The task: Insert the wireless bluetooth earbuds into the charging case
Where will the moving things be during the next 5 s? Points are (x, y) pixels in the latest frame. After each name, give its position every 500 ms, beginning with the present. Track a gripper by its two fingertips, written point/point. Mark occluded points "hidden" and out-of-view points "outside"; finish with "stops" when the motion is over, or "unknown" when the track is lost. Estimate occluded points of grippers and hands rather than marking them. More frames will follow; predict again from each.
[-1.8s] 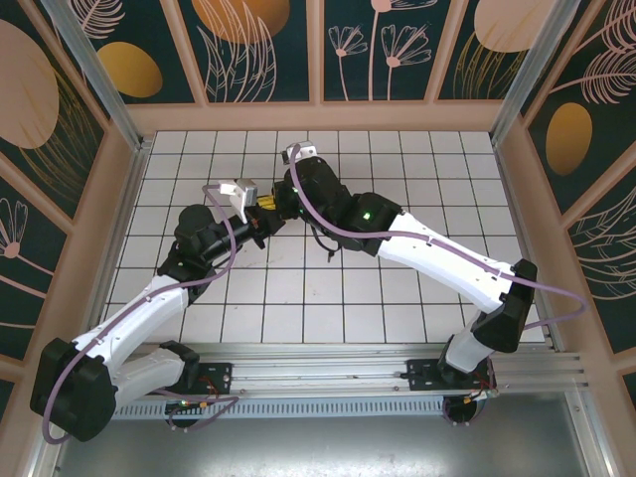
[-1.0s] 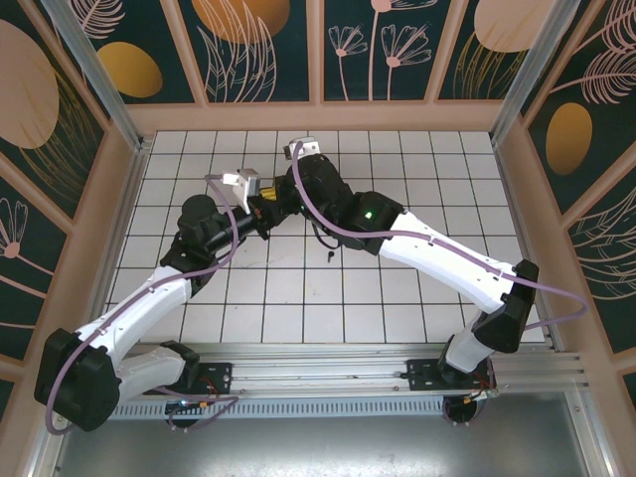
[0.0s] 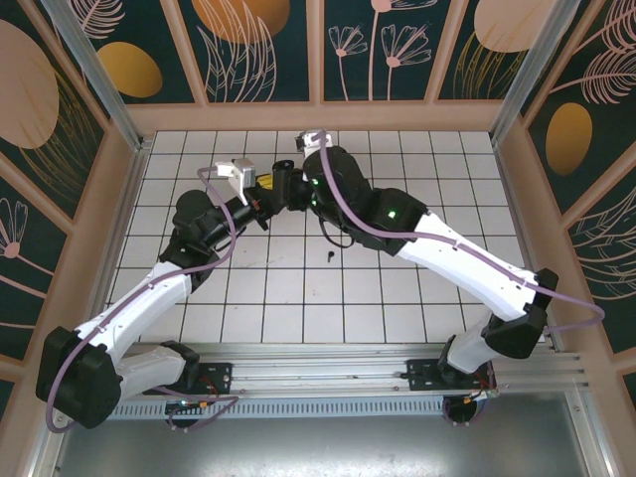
black charging case: (284, 171) (290, 182) (295, 193) (299, 202) (299, 203) (299, 206) (299, 208) (300, 208) (297, 210) (288, 217) (279, 224)
robot's left gripper: (288, 179)/(291, 181) (291, 181)/(293, 184) (297, 201)/(300, 205) (302, 211)/(304, 215) (302, 213)/(304, 218) (302, 217)/(304, 221) (302, 217)/(304, 221) (302, 215)/(304, 219) (300, 211)/(302, 216) (285, 215)/(288, 219) (279, 230)/(282, 234)
robot's right gripper: (279, 175)/(294, 173) (297, 158)/(310, 157) (297, 175)/(304, 171) (294, 195)/(300, 190) (294, 200)/(301, 195) (296, 204)/(301, 199) (296, 204)/(301, 200) (303, 211)/(306, 209) (319, 198)/(322, 195) (351, 211)/(356, 213) (341, 239)/(349, 242)

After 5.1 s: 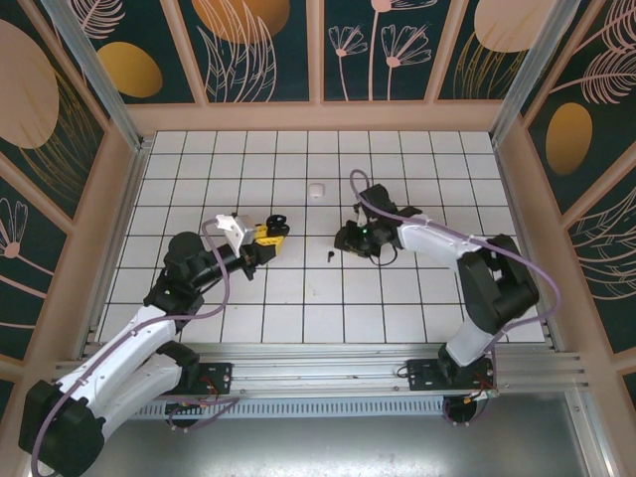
black charging case: (277, 226) (276, 228) (274, 230) (274, 230) (274, 230) (276, 227) (285, 213) (304, 195) (311, 187) stops
robot's left gripper: (278, 232)/(281, 236) (275, 236)/(278, 240) (275, 236)/(278, 240) (275, 236)/(278, 240) (275, 236)/(278, 240) (277, 238)/(280, 242) (287, 222)/(290, 226) (307, 197)/(311, 201) (312, 192)/(316, 195) stops
robot's right gripper: (338, 246)/(346, 249) (328, 254)/(338, 256) (326, 253)/(335, 254) (325, 253)/(332, 254) (327, 252)/(331, 252) (330, 228)/(332, 229) (334, 195)/(336, 196) (342, 165)/(344, 166) (328, 169)/(329, 170) (317, 174)/(318, 174) (315, 175)/(316, 176)

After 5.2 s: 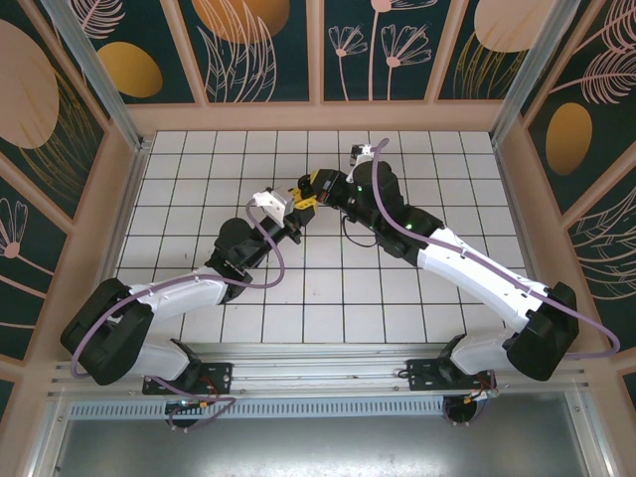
black charging case: (309, 185) (309, 190) (307, 190) (305, 190) (306, 192) (304, 190) (321, 205) (334, 217) (331, 216) stops
robot's left gripper: (311, 192)/(314, 195) (310, 196)/(314, 199) (310, 196)/(313, 200) (307, 197)/(311, 200) (308, 199)/(312, 202) (307, 196)/(310, 200) (329, 214)/(331, 219) (335, 223)/(336, 228) (336, 223)/(337, 227) (327, 219)/(328, 223) (330, 221)/(330, 225)
robot's right gripper: (316, 176)/(317, 177) (317, 181)/(318, 182) (315, 183)/(315, 183) (310, 189)/(311, 189) (307, 192)/(316, 193) (311, 194)/(323, 195) (333, 178)/(346, 181) (322, 199)/(330, 201) (322, 206)/(328, 205) (337, 211)/(346, 206) (327, 215)/(333, 212)

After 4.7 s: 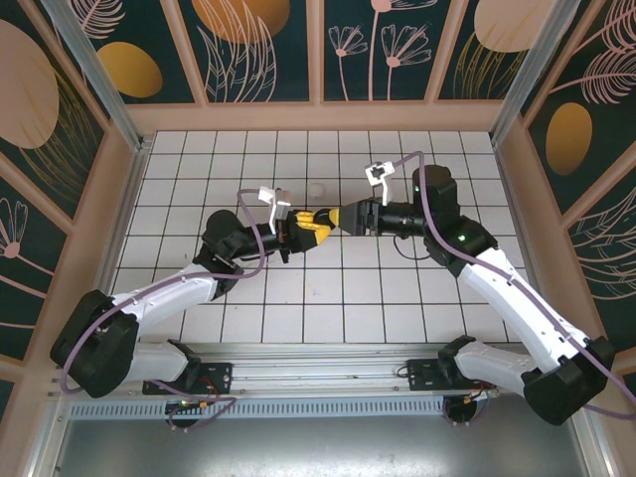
robot's left gripper: (327, 223)/(328, 226) (331, 224)/(331, 227) (326, 216)/(329, 227) (288, 204)/(308, 217) (251, 219)/(282, 229) (250, 223)/(281, 234) (244, 205)/(279, 216) (209, 186)/(245, 189) (173, 216)/(210, 211) stops
robot's right gripper: (331, 214)/(341, 211) (325, 217)/(330, 214) (324, 215)/(328, 214) (328, 212)/(332, 213) (319, 218)/(323, 219) (316, 217)/(324, 219) (327, 206)/(338, 208) (355, 192)/(380, 195) (421, 208)/(456, 212) (437, 210)/(471, 218) (432, 215)/(465, 221)

